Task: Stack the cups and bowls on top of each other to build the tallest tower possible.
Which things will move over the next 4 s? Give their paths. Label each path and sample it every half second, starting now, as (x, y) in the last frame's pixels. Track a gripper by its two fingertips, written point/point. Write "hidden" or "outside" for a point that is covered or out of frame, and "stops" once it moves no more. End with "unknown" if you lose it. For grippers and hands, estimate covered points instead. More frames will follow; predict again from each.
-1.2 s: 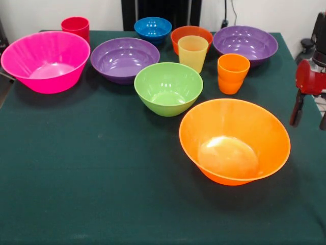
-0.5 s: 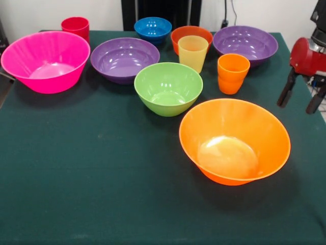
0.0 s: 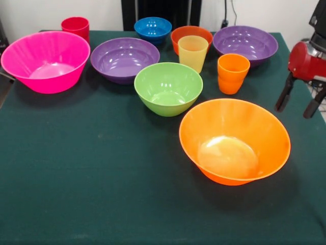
gripper: (308, 116)/(287, 112) (287, 130)/(268, 125) (277, 134)/(259, 129) (272, 135)/(254, 131) (274, 135)/(256, 131) (279, 136)/(261, 132) (280, 136)/(262, 132) (283, 136)/(264, 132) (283, 136)/(267, 132)

